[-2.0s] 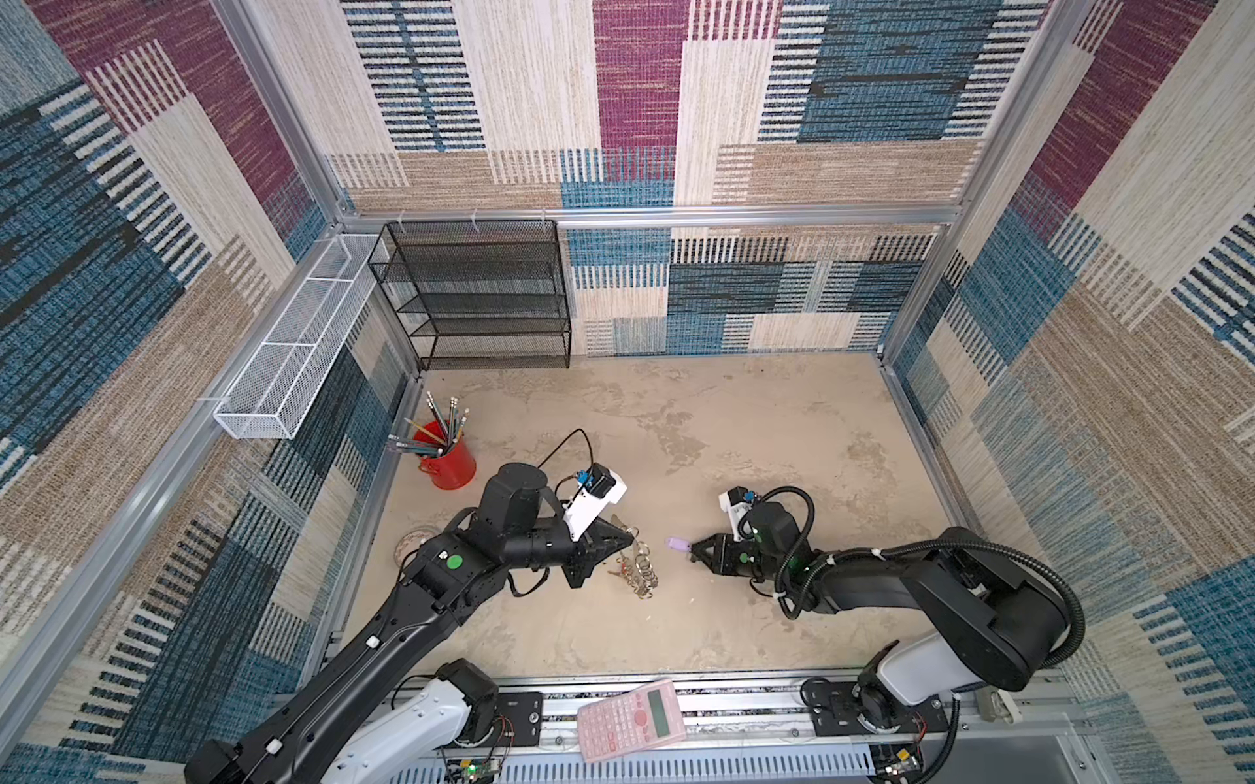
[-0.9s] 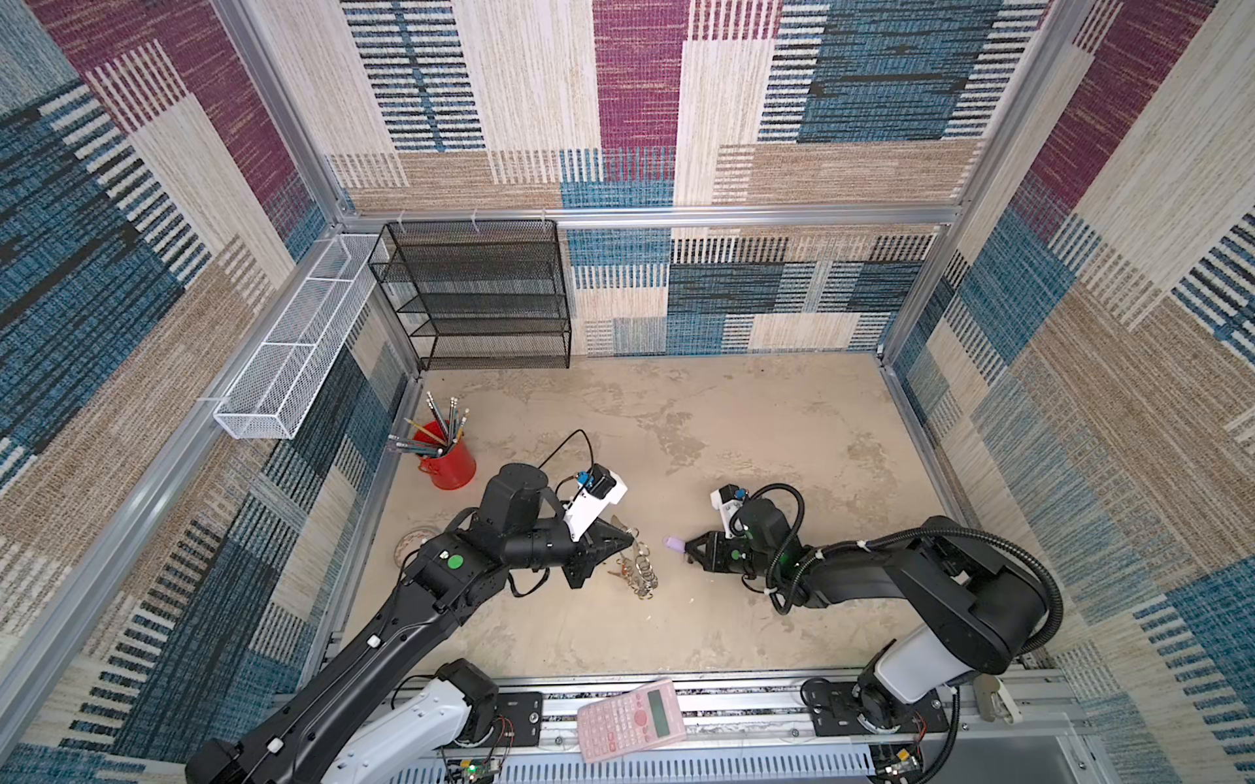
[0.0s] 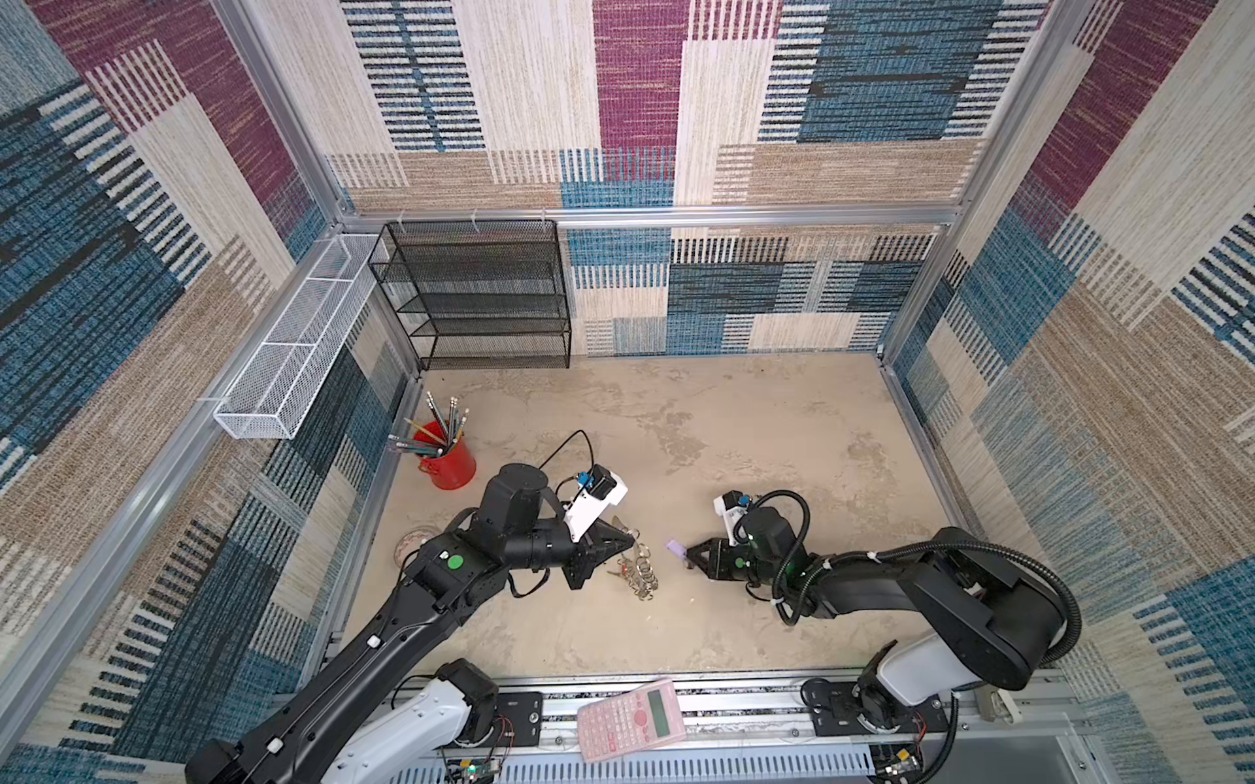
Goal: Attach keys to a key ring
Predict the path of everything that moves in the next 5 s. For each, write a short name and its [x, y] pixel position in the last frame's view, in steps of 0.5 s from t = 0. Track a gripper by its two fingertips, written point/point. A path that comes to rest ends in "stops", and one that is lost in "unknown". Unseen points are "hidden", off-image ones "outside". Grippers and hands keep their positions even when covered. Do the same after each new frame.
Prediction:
metal key ring holder with small rings: [637, 568] [637, 568] [637, 568] [637, 564] [635, 555] [649, 545] [659, 543] stops
purple-headed key: [678, 549] [677, 549] [675, 547] [683, 535] [678, 515] stops
red-headed key: [622, 570] [622, 570] [622, 570] [619, 569] [614, 564] [628, 555] stops
left gripper: [635, 537]/[635, 543] [635, 537]/[635, 543] [635, 537]/[635, 543] [634, 533]/[634, 538] [631, 521]/[631, 527] [645, 512]/[645, 517] [655, 512]/[655, 517] stops
right gripper: [684, 551]/[684, 557] [682, 553]/[682, 559] [680, 549]/[680, 555] [679, 531]/[679, 536] [675, 512]/[675, 515] stops

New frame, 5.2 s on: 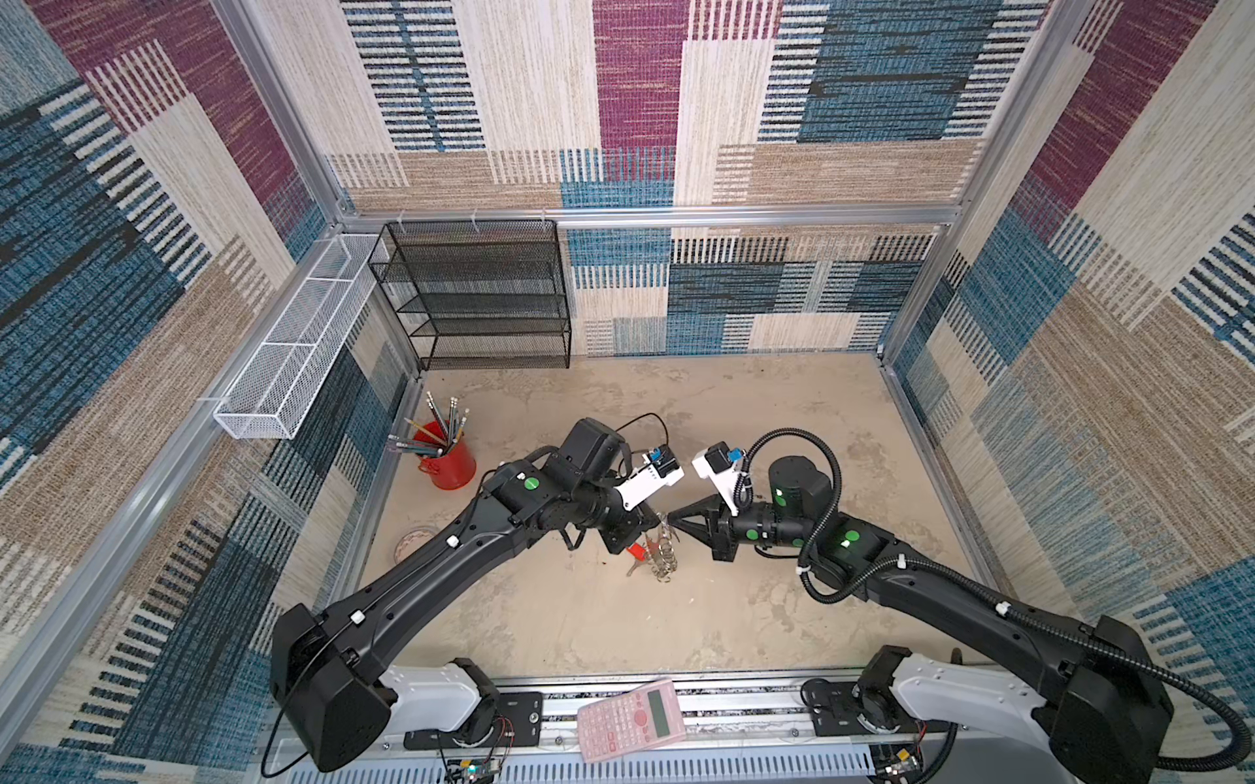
metal key ring holder with small rings: [661, 551] [663, 555] [660, 555] [659, 553] [644, 558] [656, 537] [674, 534] [684, 538] [684, 528] [675, 524] [660, 541]
purple-headed key: [671, 517] [671, 517] [671, 516] [670, 518] [666, 523] [675, 514] [686, 503] [692, 508] [696, 513] stops
red-headed key: [635, 555] [637, 555] [637, 555] [637, 555] [615, 571] [638, 555] [650, 555] [658, 558] [664, 544] [645, 540] [601, 567]
left gripper: [659, 517]/[659, 523] [661, 521]/[661, 527] [658, 521]/[658, 527] [656, 520]/[656, 526] [655, 522]/[655, 528] [667, 510]/[667, 516] [680, 499]/[680, 505] [686, 498]/[686, 504] [685, 497]/[685, 503] [685, 498]/[685, 505] [684, 505]/[687, 514]
right gripper: [667, 514]/[667, 519] [667, 514]/[667, 519] [667, 512]/[667, 518] [666, 514]/[666, 520] [662, 519]/[662, 525] [676, 503]/[673, 513] [687, 484]/[683, 499] [687, 487]/[686, 499] stops

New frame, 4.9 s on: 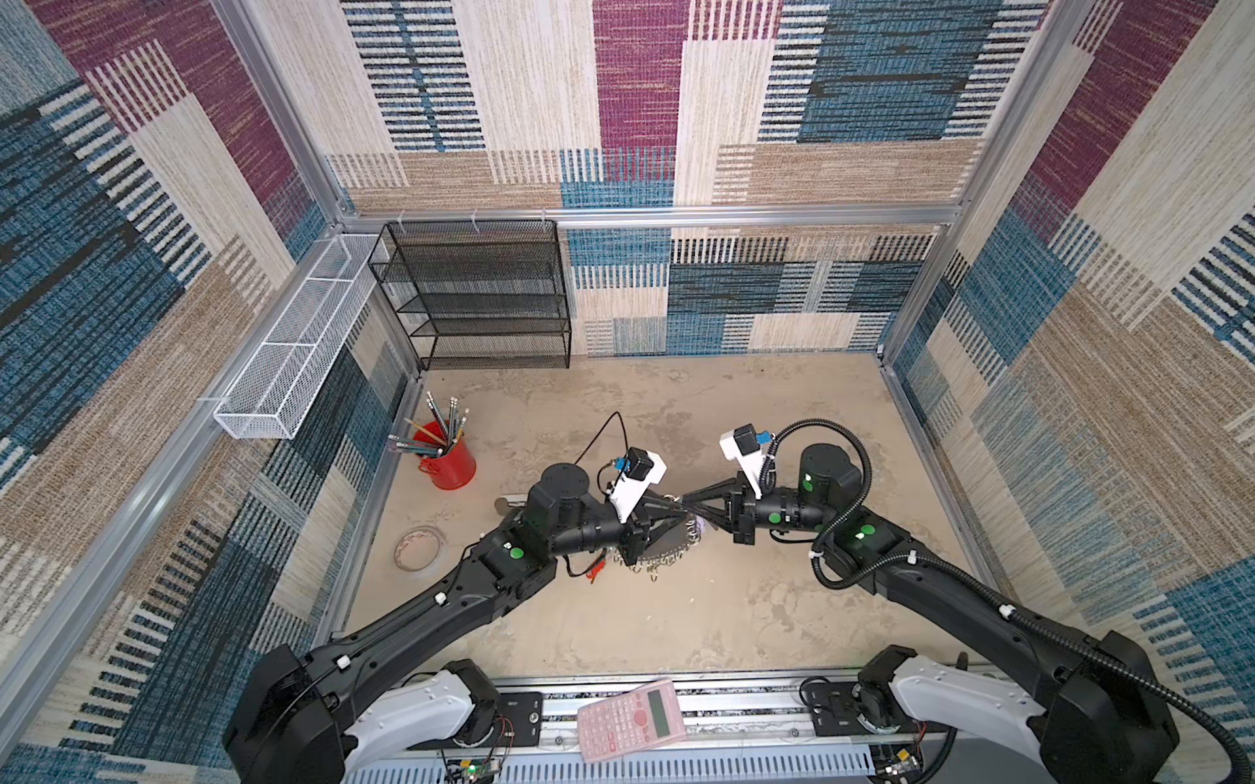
red-headed key: [596, 568] [620, 560] [644, 552] [650, 550] [652, 549] [654, 551] [661, 563] [667, 572] [670, 556] [657, 570] [655, 563]
left gripper: [686, 508]/[688, 515] [676, 497]/[682, 510] [665, 486]/[676, 505] [673, 489]/[680, 504] [682, 495]/[685, 504] [686, 500]/[686, 506] [682, 505]/[682, 511] stops

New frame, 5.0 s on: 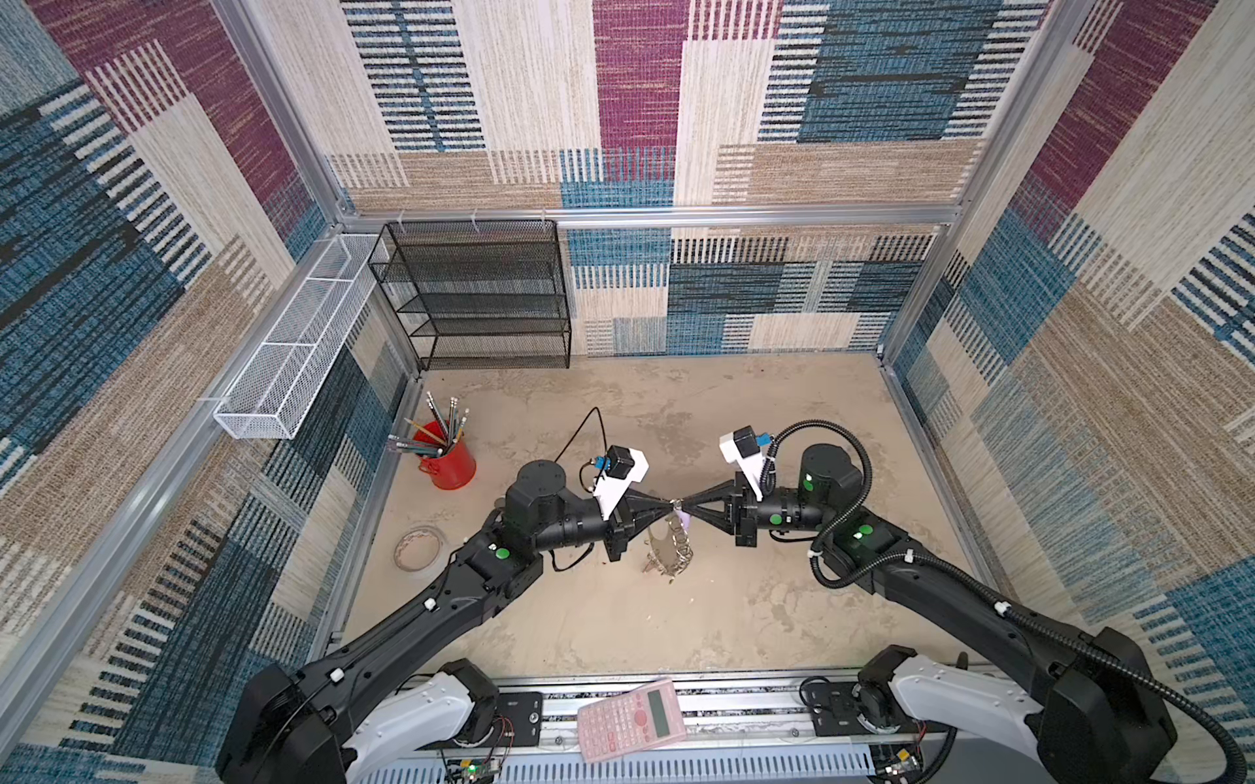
metal key ring holder with small rings: [671, 545] [659, 529] [680, 537] [674, 529] [669, 523] [673, 516] [678, 510] [678, 520] [675, 525] stops
red-headed key: [655, 563] [675, 537] [680, 555] [658, 542] [655, 537] [658, 532] [661, 525] [669, 542] [673, 548] [690, 564] [678, 547]
left gripper: [675, 502]/[675, 508] [677, 496]/[677, 500] [680, 492]/[680, 496] [684, 492]/[684, 496] [684, 490]/[684, 494] [676, 482]/[681, 495] [665, 472]/[677, 496] [677, 473]/[685, 496] [685, 483]/[687, 496] [687, 492]/[687, 497] [685, 494]/[685, 500]
right gripper: [680, 502]/[680, 508] [678, 500]/[677, 508] [684, 492]/[684, 502] [691, 481]/[689, 497] [689, 486]/[689, 494] [691, 485]/[691, 490] [694, 480]/[694, 486] [691, 485]/[691, 490] [690, 488]/[690, 494] stops

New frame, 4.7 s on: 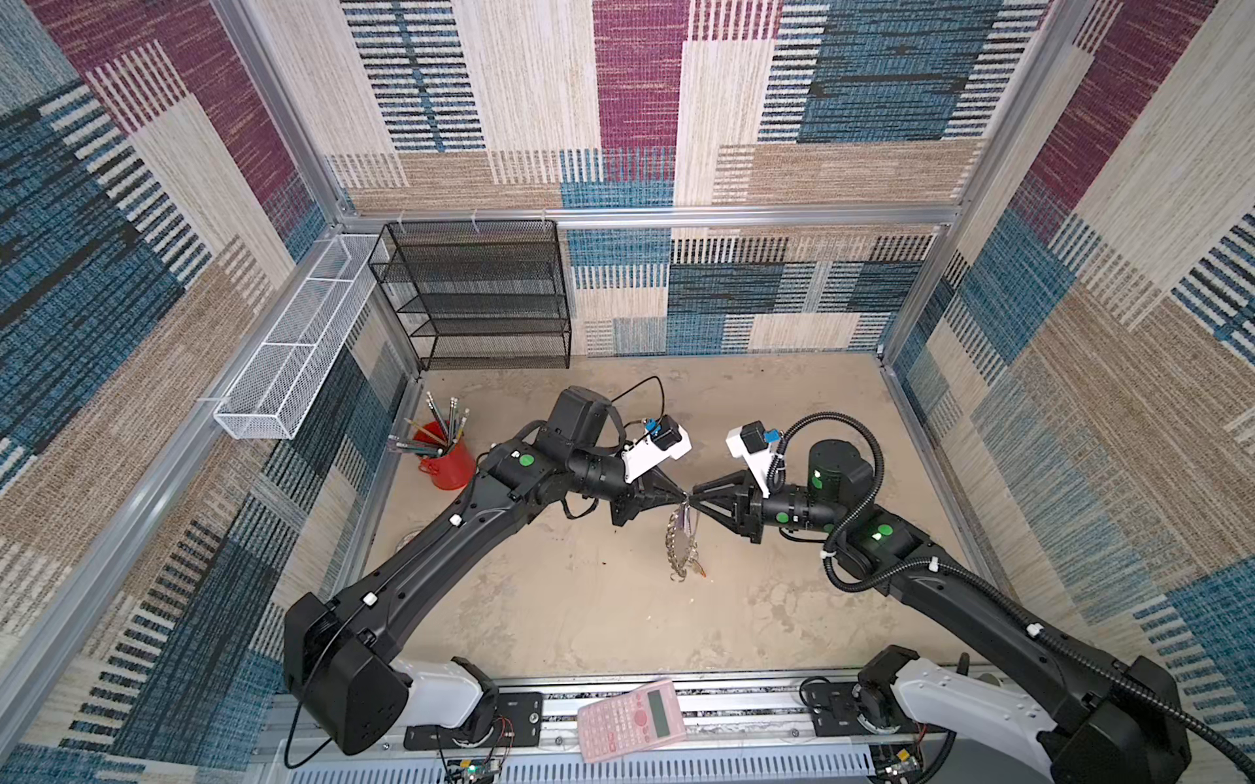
metal key ring holder with small rings: [680, 541] [677, 527] [679, 522] [682, 517] [683, 514] [678, 516] [673, 518] [675, 514] [681, 518] stops
purple-headed key: [690, 519] [684, 515] [686, 511] [689, 507] [690, 503] [689, 498] [689, 494] [690, 489] stops
red-headed key: [696, 568] [667, 533] [667, 530] [668, 526] [670, 526] [674, 537] [679, 548] [678, 539] [677, 540] [669, 549] [659, 559]

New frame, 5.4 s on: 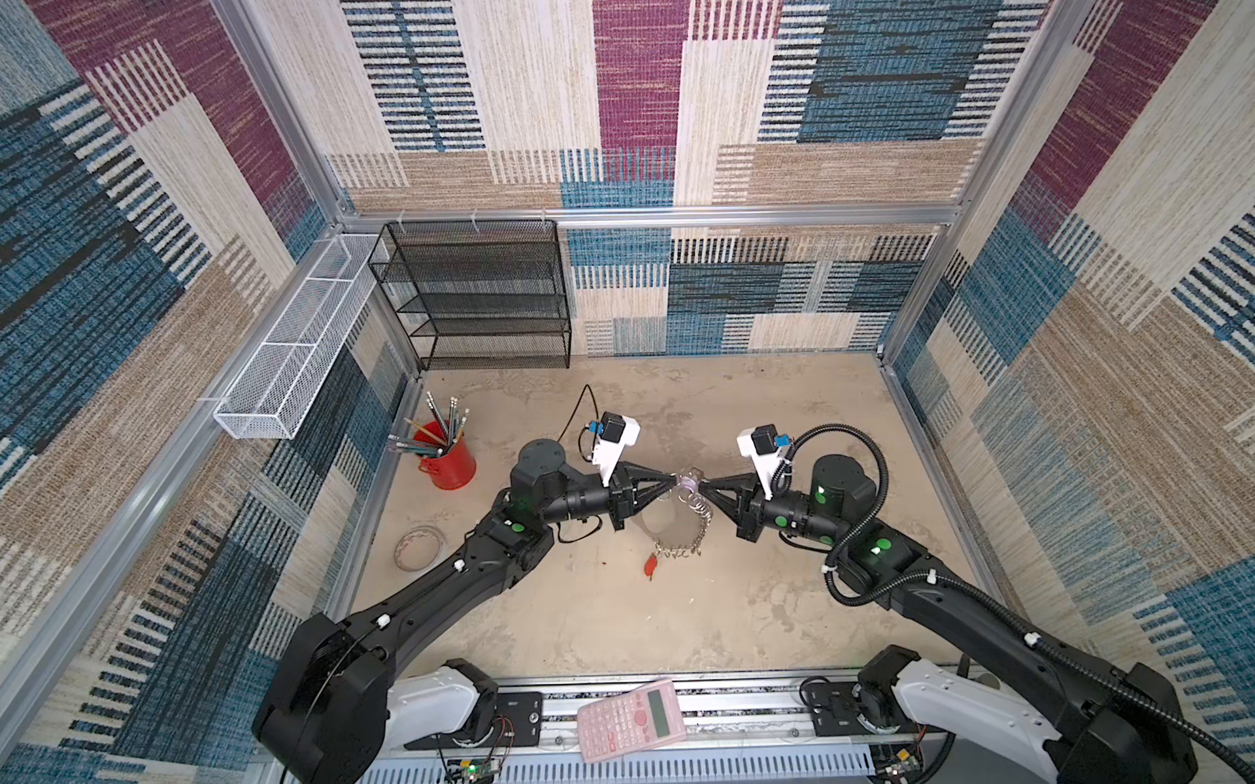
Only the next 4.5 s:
purple-headed key: [688, 482] [686, 484] [686, 491] [684, 492] [684, 495] [684, 496] [688, 502] [695, 510] stops
red-headed key: [651, 566] [645, 525] [669, 528] [666, 533] [670, 546] [686, 559] [677, 547] stops

